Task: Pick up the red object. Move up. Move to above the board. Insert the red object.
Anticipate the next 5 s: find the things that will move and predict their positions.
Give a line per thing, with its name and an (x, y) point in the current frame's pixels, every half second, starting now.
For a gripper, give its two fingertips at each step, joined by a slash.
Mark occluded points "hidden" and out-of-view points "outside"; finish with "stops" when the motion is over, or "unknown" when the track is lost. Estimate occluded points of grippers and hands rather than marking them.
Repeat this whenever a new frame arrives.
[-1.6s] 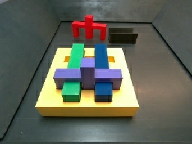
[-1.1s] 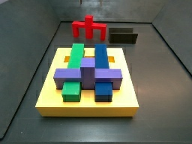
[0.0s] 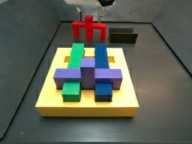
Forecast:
red three-pronged block: (89, 28) (89, 28) (89, 28) (90, 27) (92, 26) (91, 24) (91, 15) (90, 0) hidden hidden (90, 0)
robot gripper: (81, 22)/(99, 23) (80, 21)/(99, 23) (80, 21)/(98, 23) (85, 21)/(93, 22) (88, 20)/(95, 21) (87, 18)/(94, 19) (88, 14)/(95, 15) outside outside outside outside

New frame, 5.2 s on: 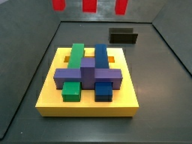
red three-pronged block: (89, 0) (87, 11) (84, 32) (89, 32) (90, 34) (89, 35) (86, 36) (87, 38) (87, 41) (90, 44) (88, 45)
robot gripper: outside outside (76, 23)/(90, 23) (82, 24)/(96, 24) (83, 25)/(97, 26) (82, 27)/(95, 27) (80, 28)/(93, 28) (80, 30)/(93, 31) (81, 33)/(94, 34) (84, 37)/(97, 37) (82, 38)/(95, 38)

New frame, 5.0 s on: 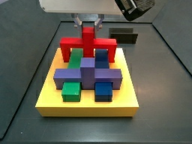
red three-pronged block: (88, 45) (89, 46) (90, 46) (89, 46) (90, 46) (92, 42) (91, 42) (90, 44) stops
robot gripper: (82, 38)/(95, 38) (83, 38)/(96, 39) (84, 38)/(96, 39) (83, 38)/(96, 39) (84, 38)/(96, 39) (86, 34)/(99, 34) (85, 34)/(98, 35) (85, 36)/(97, 37) stops

